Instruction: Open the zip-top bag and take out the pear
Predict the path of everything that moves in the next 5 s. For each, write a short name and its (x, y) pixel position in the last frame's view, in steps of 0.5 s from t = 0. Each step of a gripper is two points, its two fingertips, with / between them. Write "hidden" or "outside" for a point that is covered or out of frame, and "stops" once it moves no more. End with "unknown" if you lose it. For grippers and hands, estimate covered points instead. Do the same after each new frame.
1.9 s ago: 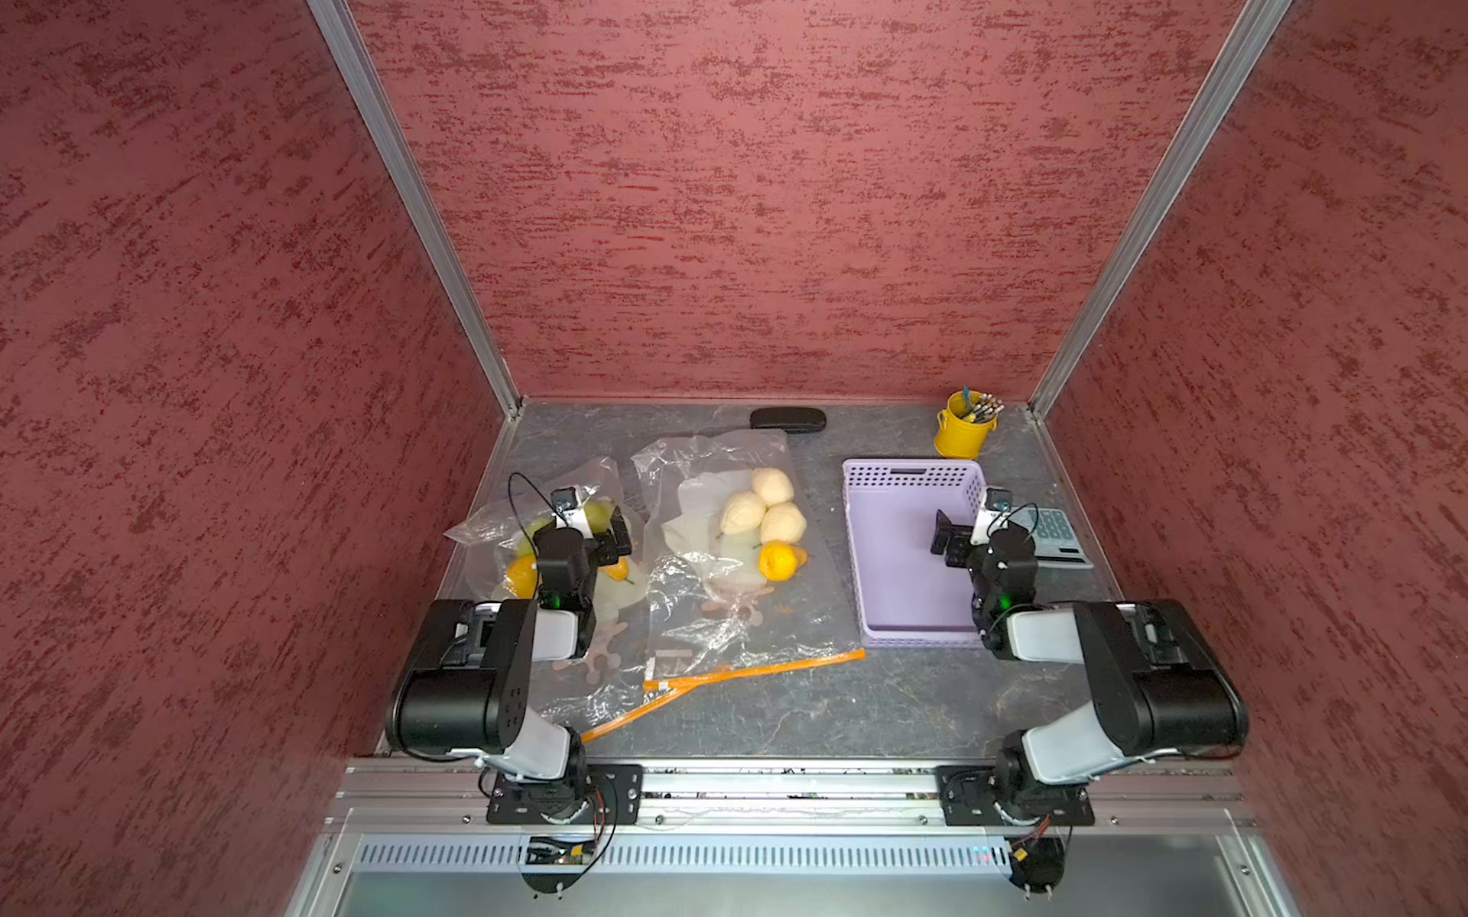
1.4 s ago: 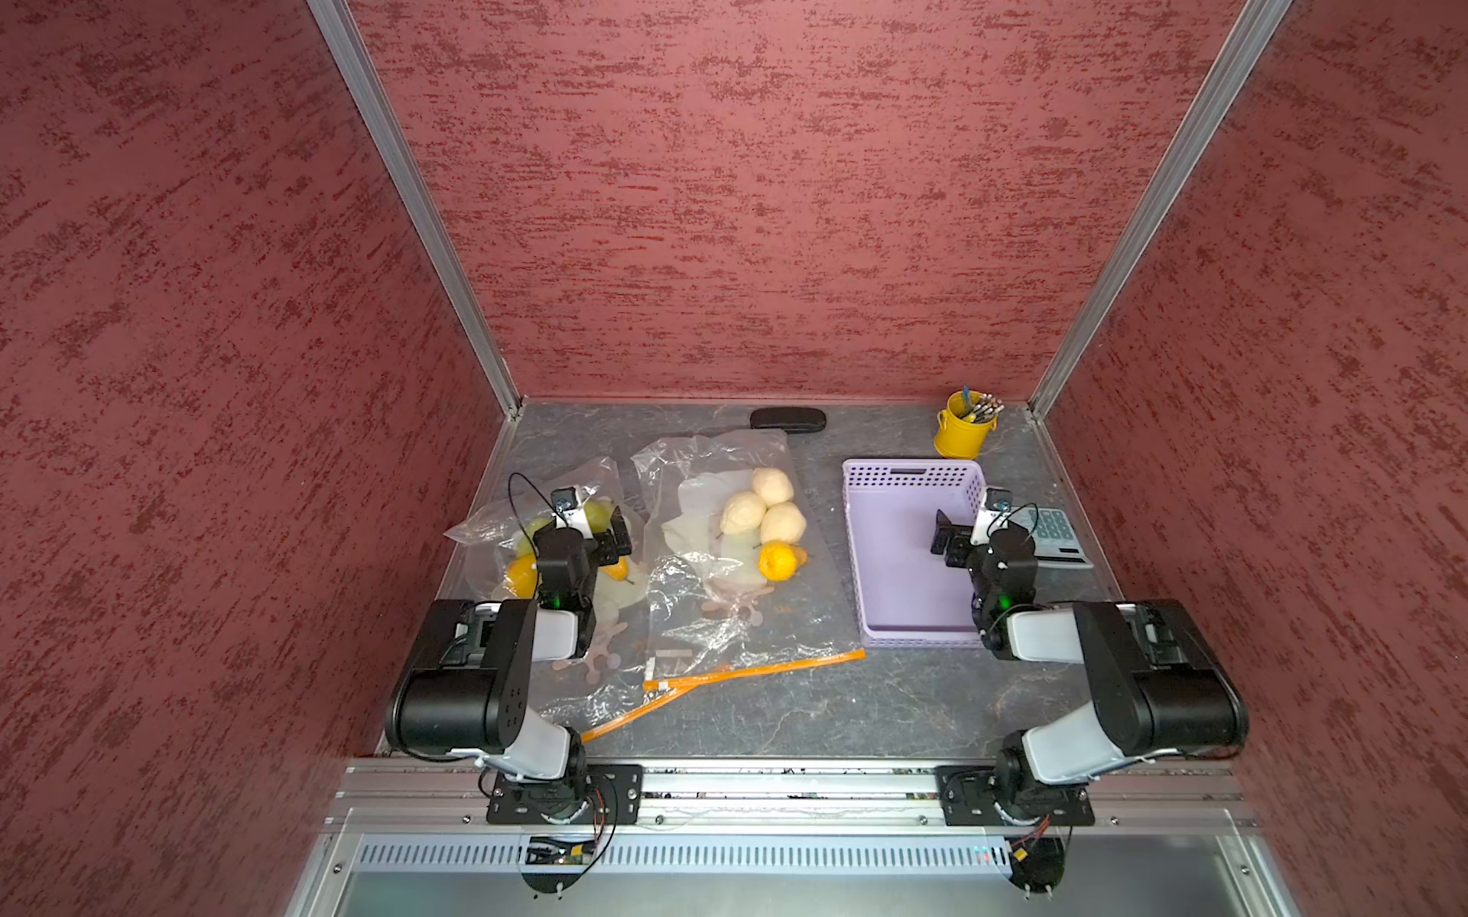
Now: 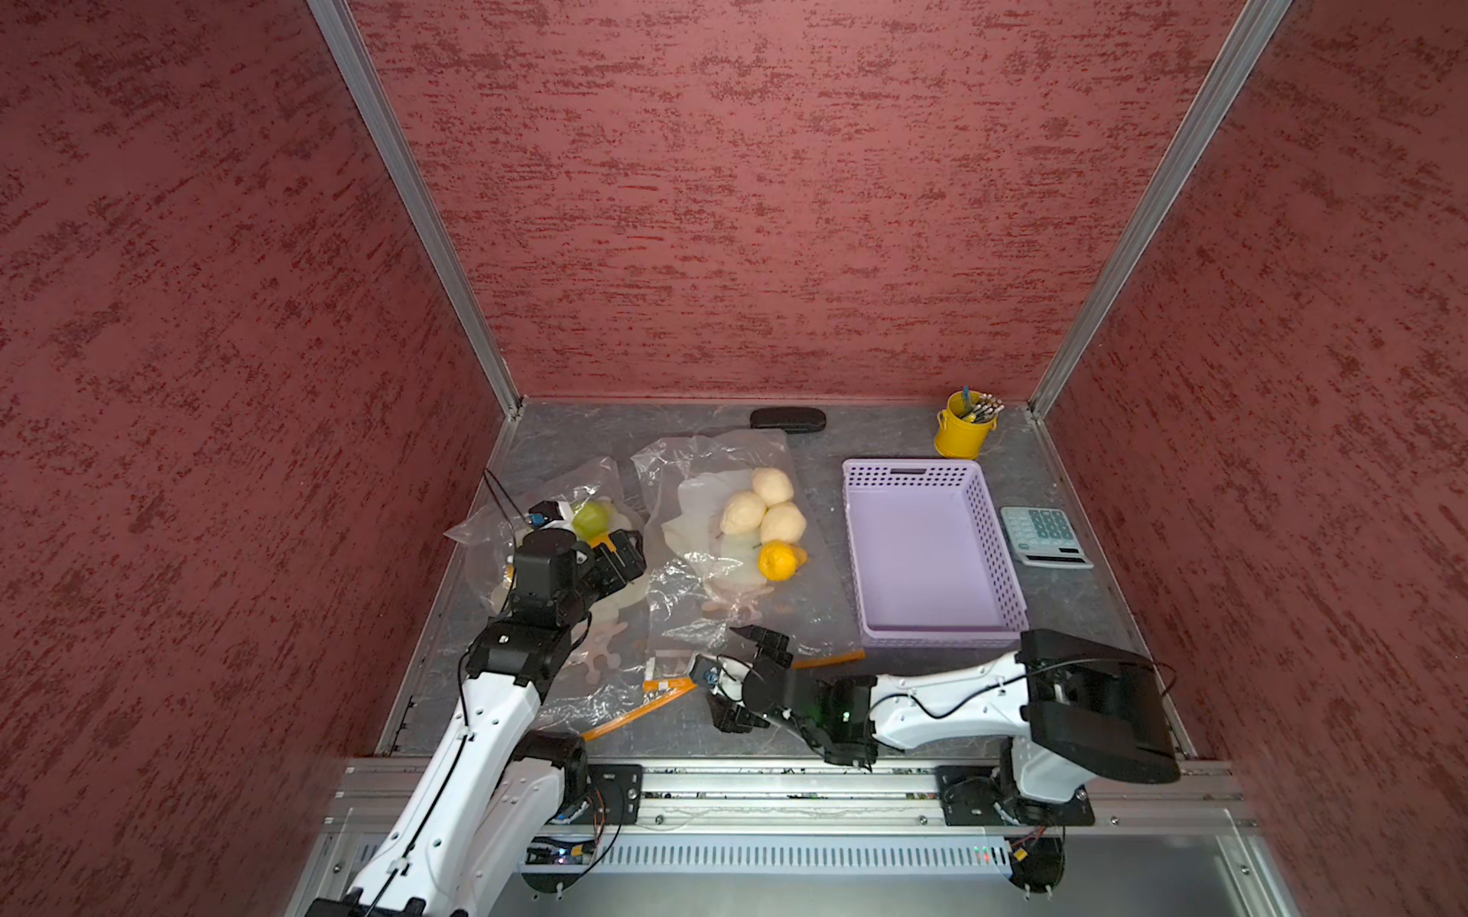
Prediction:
robot's left gripper: (591, 561)/(639, 536) (590, 561)/(638, 535) (588, 560)/(635, 533) (594, 544)/(642, 521) (641, 558)/(671, 534) (687, 627)/(699, 590) (688, 610)/(698, 583) (691, 592)/(693, 587) stops
robot's right gripper: (710, 692)/(733, 632) (677, 692)/(697, 637) (683, 682)/(698, 643) (696, 629)/(698, 625) (727, 599)/(728, 597) (728, 602)/(729, 601) (724, 609)/(725, 608) (723, 614)/(723, 613) (712, 643)/(733, 600) (692, 627)/(702, 601) (698, 619)/(708, 598)

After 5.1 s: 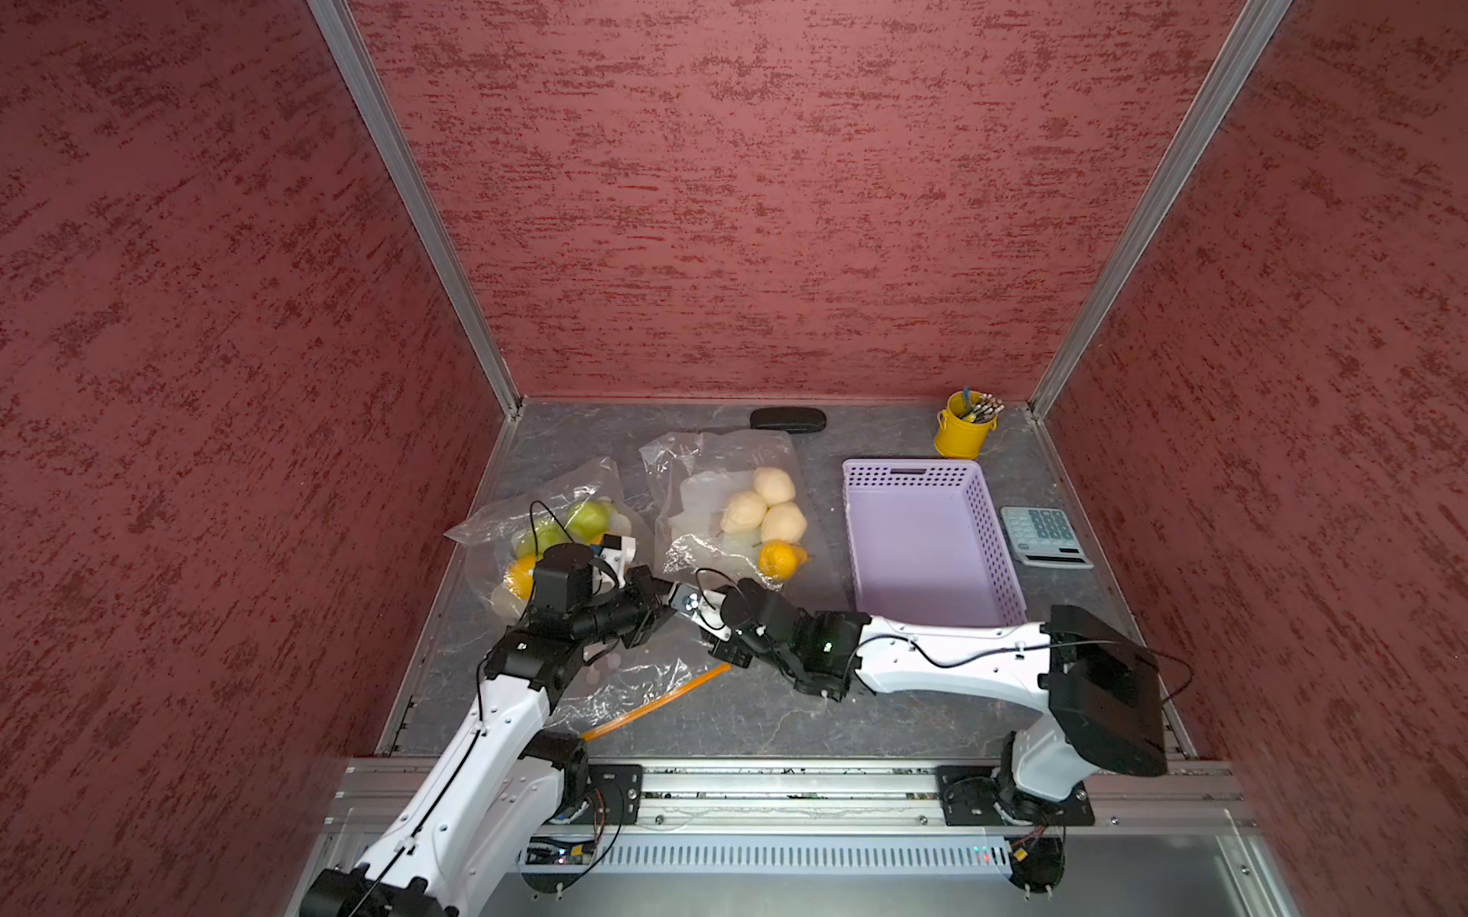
clear zip-top bag with orange seal: (732, 534) (732, 534) (732, 534) (729, 525) (711, 486) (707, 479) (707, 504) (709, 514) (709, 514) (716, 515) (720, 519)
yellow pear: (780, 562) (780, 562) (780, 562) (773, 557) (734, 525) (727, 518) (720, 536) (727, 539) stops
pale cream pear: (771, 486) (771, 486) (771, 486) (773, 486) (773, 475) (771, 470) (766, 468) (750, 475) stops
pale cream pear: (741, 514) (741, 514) (741, 514) (739, 509) (729, 481) (727, 475) (720, 484) (709, 488) stops
pale cream pear: (782, 525) (782, 525) (782, 525) (778, 523) (762, 511) (752, 507) (745, 511) (748, 511) (748, 511) (753, 506) (758, 504)
robot's left gripper: (693, 592)/(693, 591) (694, 593)/(695, 592) (693, 592)/(694, 591) (673, 555)/(673, 554) (600, 471)/(600, 471) (597, 457)/(597, 456) (631, 520)/(631, 519) (633, 538)/(633, 538) (633, 542)/(633, 541) (638, 592)/(654, 563) (657, 526)/(703, 523)
robot's right gripper: (700, 615)/(709, 595) (702, 600)/(706, 593) (704, 599)/(705, 596) (719, 597)/(721, 594) (755, 599)/(758, 596) (768, 608)/(777, 599) (724, 607)/(755, 569) (715, 612)/(737, 585) (712, 597)/(723, 586) (736, 543)/(738, 542) (753, 547)/(754, 546)

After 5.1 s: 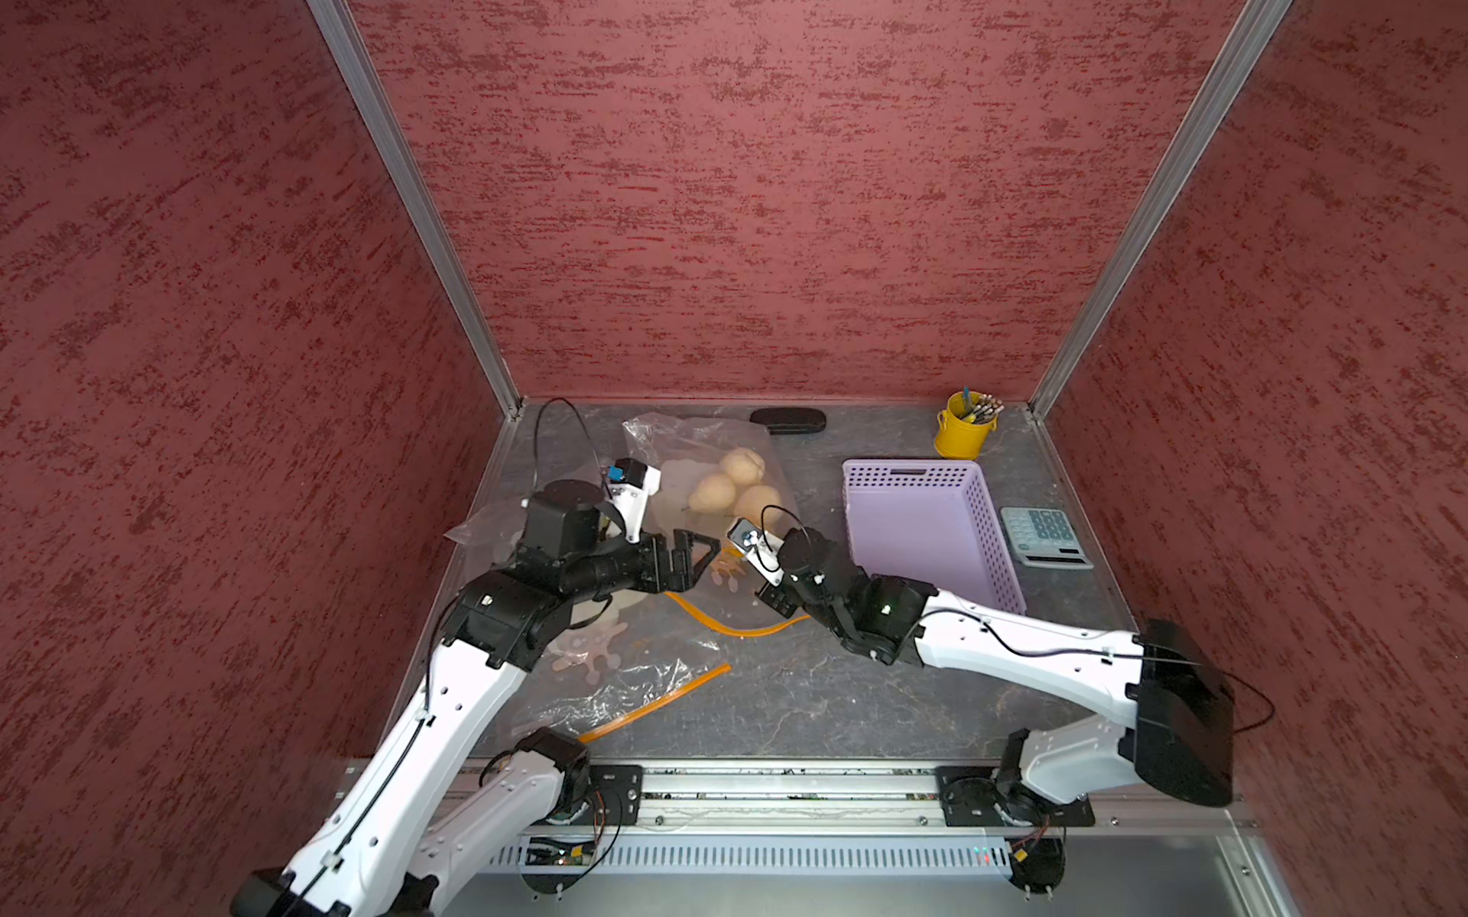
clear zip-top bag with orange seal: (720, 520) (722, 526) (724, 529) (725, 530) (725, 530) (725, 530) (729, 511) (734, 490) (734, 490) (732, 500) (723, 541)
pale cream pear: (743, 468) (743, 471) (743, 474) (743, 475) (743, 475) (743, 475) (743, 472) (742, 469) (741, 468) (729, 486) (681, 565)
pale cream pear: (711, 495) (715, 499) (717, 501) (718, 502) (718, 503) (718, 504) (718, 504) hidden hidden hidden (695, 538)
pale cream pear: (759, 504) (763, 506) (764, 508) (764, 509) (764, 509) (764, 509) (764, 509) hidden hidden hidden (718, 536)
robot's left gripper: (668, 541)/(718, 545) (699, 548)/(751, 579) (713, 555)/(744, 574) (657, 571)/(719, 583) (663, 635)/(698, 596) (688, 602)/(703, 576) (715, 533)/(715, 532) (751, 472)/(751, 471) (747, 481)/(748, 481) (757, 482)/(758, 481) (796, 498)/(796, 498)
robot's right gripper: (757, 550)/(758, 548) (773, 552)/(774, 550) (786, 552)/(788, 550) (786, 552)/(787, 551) (783, 556)/(785, 554) (781, 559)/(782, 557) (773, 576)/(806, 544) (808, 547)/(811, 545) (790, 565)/(792, 564) (792, 553)/(794, 553) (807, 512)/(811, 512)

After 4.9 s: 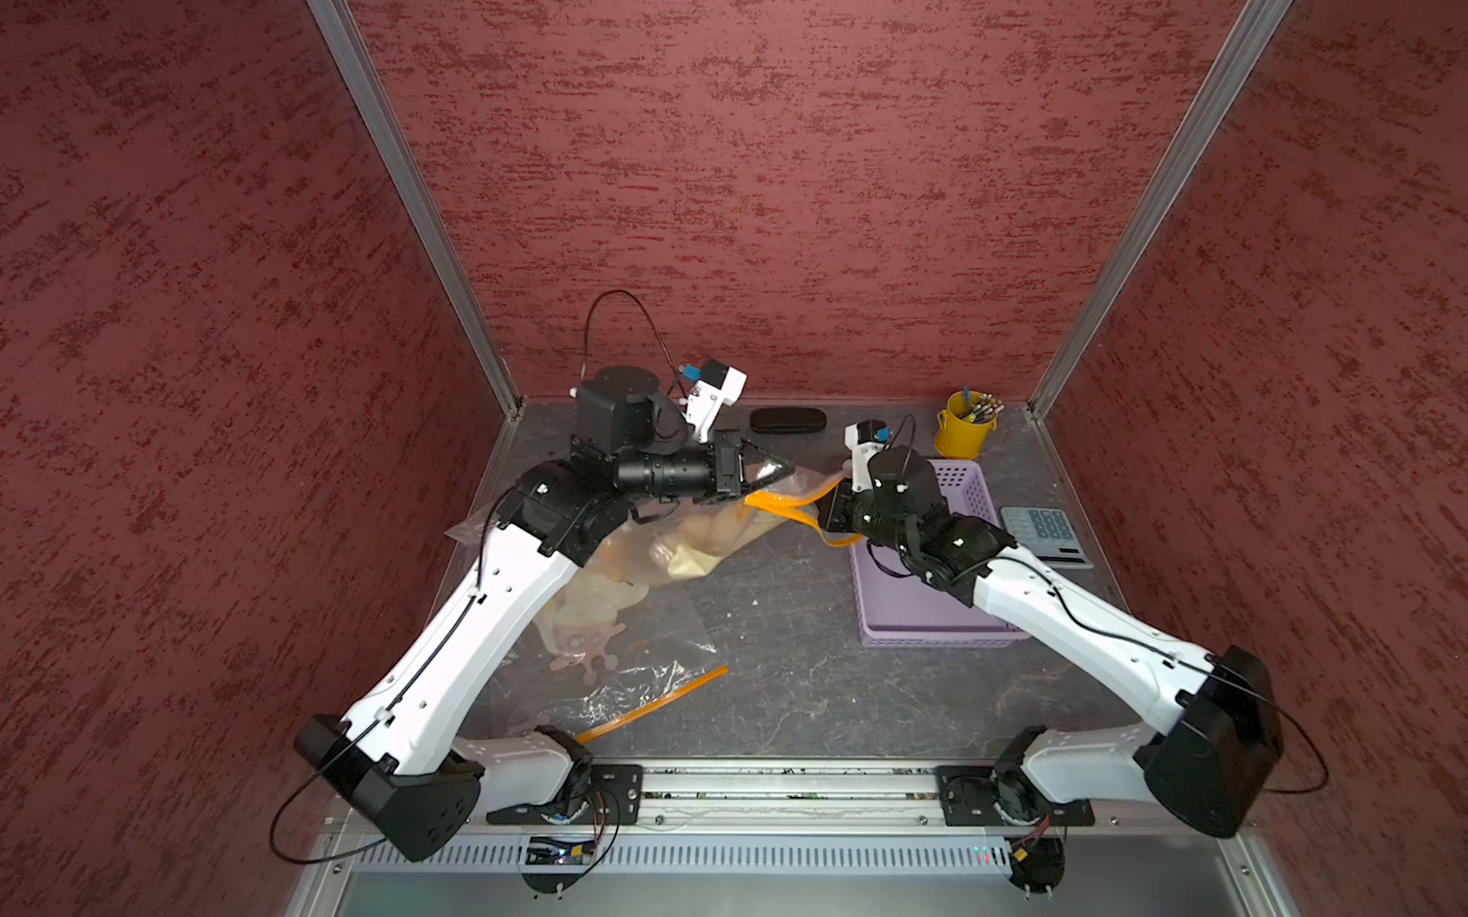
clear zip-top bag with orange seal: (723, 530) (725, 589) (727, 594) (730, 598) (732, 601) (739, 602) (739, 601) (735, 601) (720, 605) (711, 614) (718, 621)
yellow pear: (729, 530) (762, 589) hidden hidden hidden (765, 584) (766, 582) (764, 580) hidden hidden (745, 603)
pale cream pear: (684, 559) (672, 589) hidden hidden hidden hidden hidden hidden hidden hidden hidden
pale cream pear: (695, 532) (693, 564) hidden hidden hidden hidden (679, 555) (679, 555) hidden hidden hidden
pale cream pear: (716, 527) (729, 571) hidden hidden hidden (729, 568) (729, 571) (725, 568) (702, 555) (690, 550) hidden
robot's left gripper: (792, 467)/(793, 467) (791, 528)/(792, 528) (775, 568)/(776, 568) (767, 560)/(768, 560) (772, 570)/(773, 570) (776, 602)/(776, 602) (778, 612)/(779, 612) (766, 611)/(766, 611) (743, 581)/(744, 581) (719, 579)/(752, 571) (718, 536)/(773, 549)
robot's right gripper: (811, 489)/(815, 489) (793, 601)/(804, 602) (797, 638)/(803, 634) (820, 625)/(821, 625) (802, 638)/(803, 638) (801, 629)/(801, 630) (774, 611)/(774, 612) (792, 580)/(792, 581) (760, 588)/(760, 589) (763, 654)/(767, 655) (795, 638)/(804, 639)

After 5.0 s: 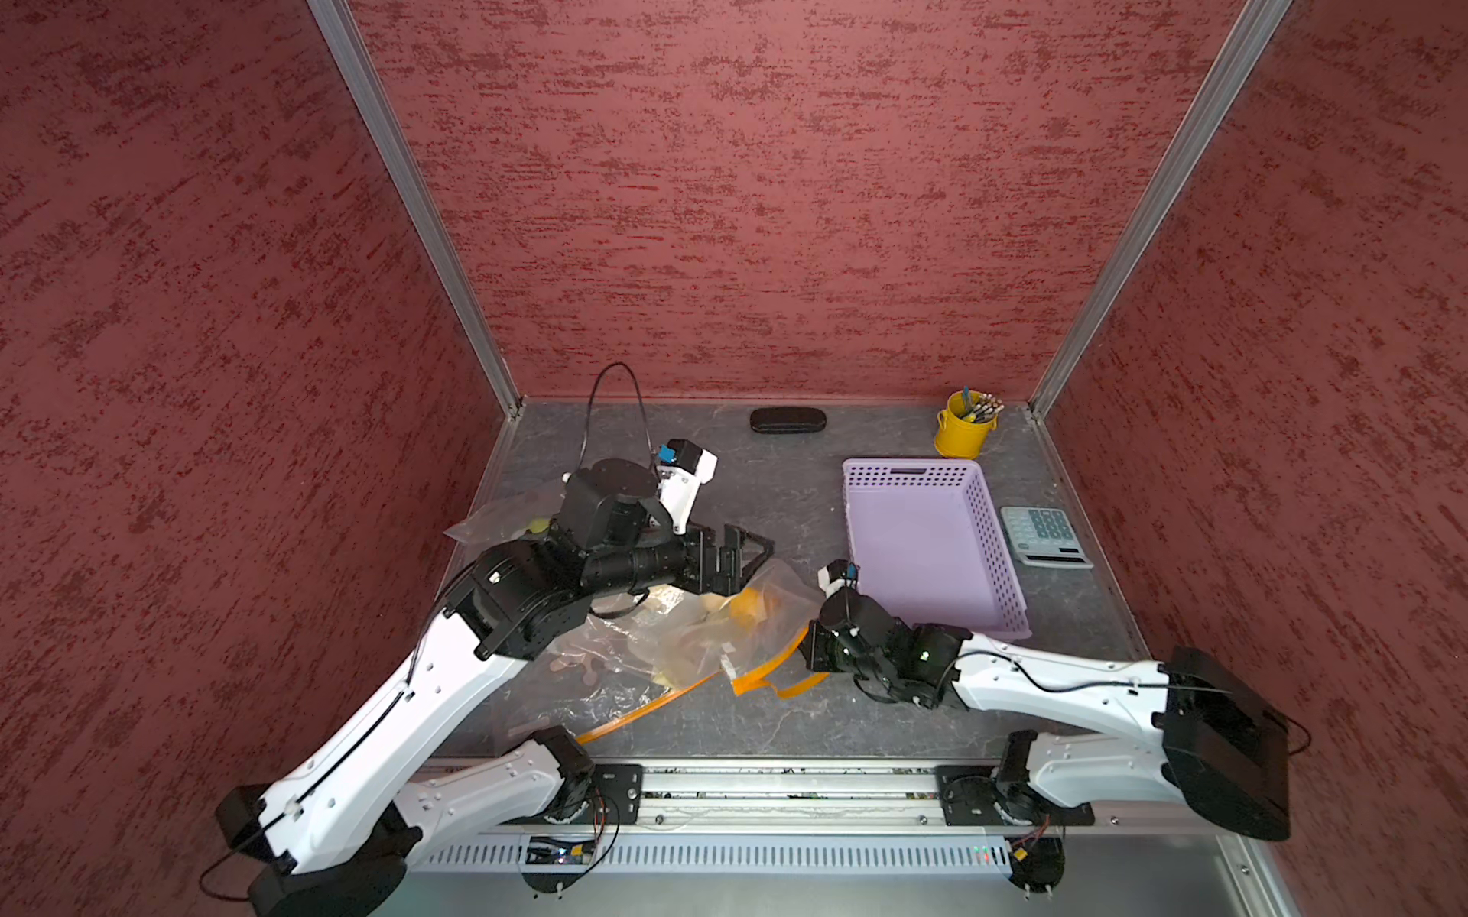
clear zip-top bag with orange seal: (718, 621) (729, 619) (734, 617) (734, 612) (739, 598) stops
robot's left gripper: (718, 536)/(773, 549) (773, 605)/(825, 641) (781, 612)/(824, 647) (805, 618)/(806, 619) (776, 551)/(777, 551) (781, 556)/(782, 556) (781, 557)/(782, 557) (780, 555)/(781, 555) (780, 555)/(781, 555) (784, 558)/(785, 559) (797, 571)/(798, 571)
robot's right gripper: (795, 638)/(804, 639) (812, 608)/(827, 610) (818, 615)/(832, 616) (814, 618)/(828, 619) (805, 608)/(817, 607) (774, 564)/(774, 565) (753, 592)/(754, 593) (758, 611)/(759, 611) (776, 640)/(777, 640) (773, 619)/(774, 619) (760, 583)/(762, 583)

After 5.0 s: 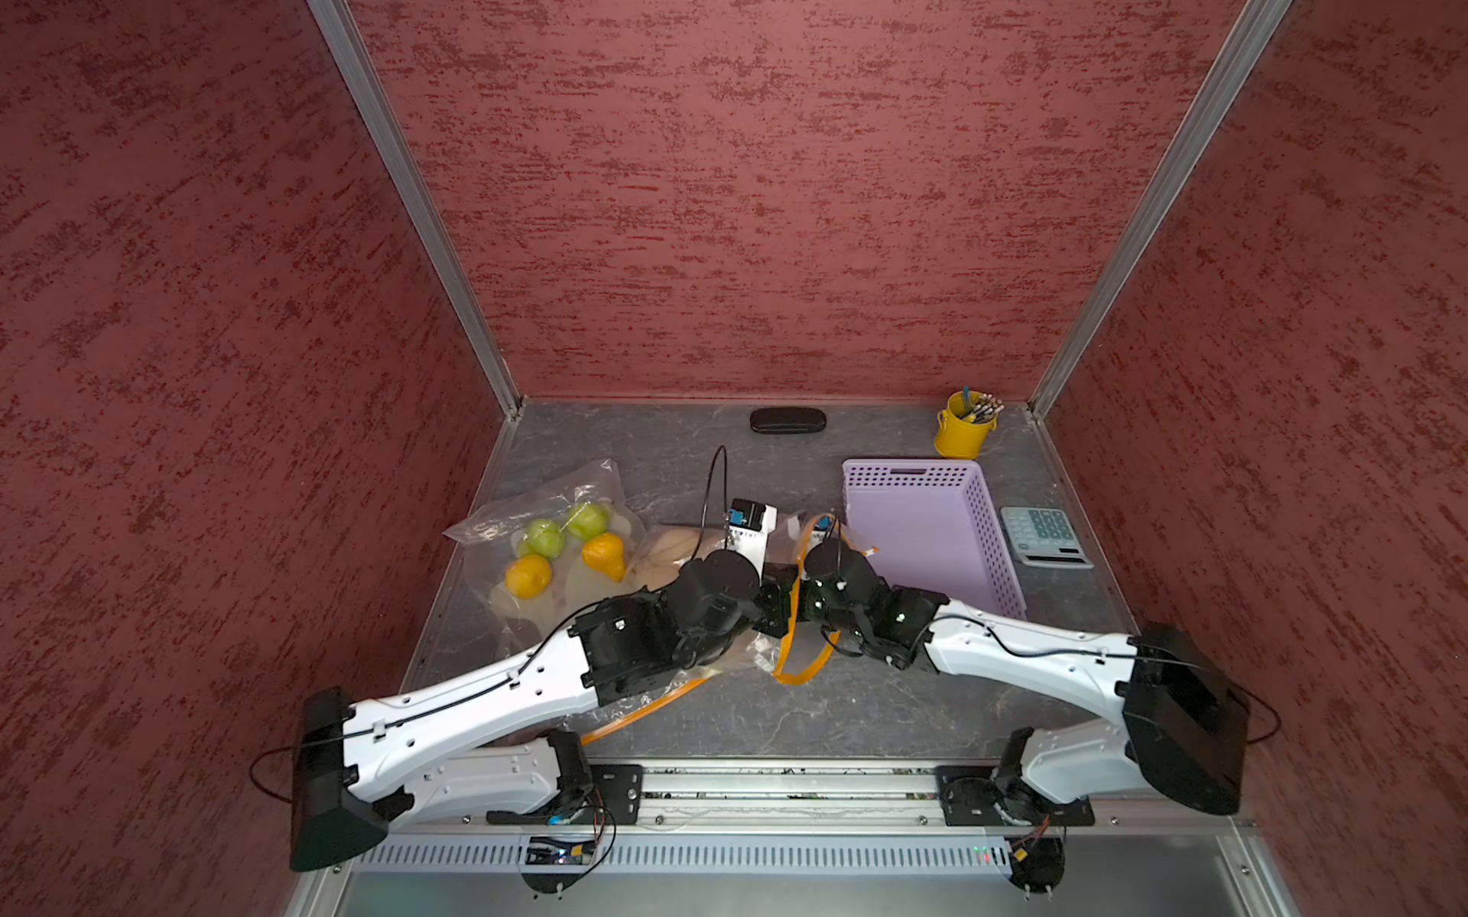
yellow pear: hidden hidden hidden hidden hidden hidden (819, 566) (888, 566) (924, 566) hidden (936, 564)
robot's left gripper: (797, 571)/(798, 571) (794, 576)/(795, 576) (799, 577)/(800, 578) (800, 579)/(801, 579) (790, 569)/(791, 570) (766, 550)/(767, 550) (763, 546)/(764, 546) (773, 554)/(773, 554) (780, 560)/(781, 561) stops
robot's right gripper: (760, 583)/(761, 583) (740, 592)/(760, 595) (734, 599)/(766, 606) (717, 589)/(753, 597) (728, 588)/(755, 595) (752, 593)/(777, 596) (805, 572)/(831, 574) (887, 527)/(918, 543) (899, 528)/(934, 549) (789, 583)/(800, 586) (744, 595)/(755, 599)

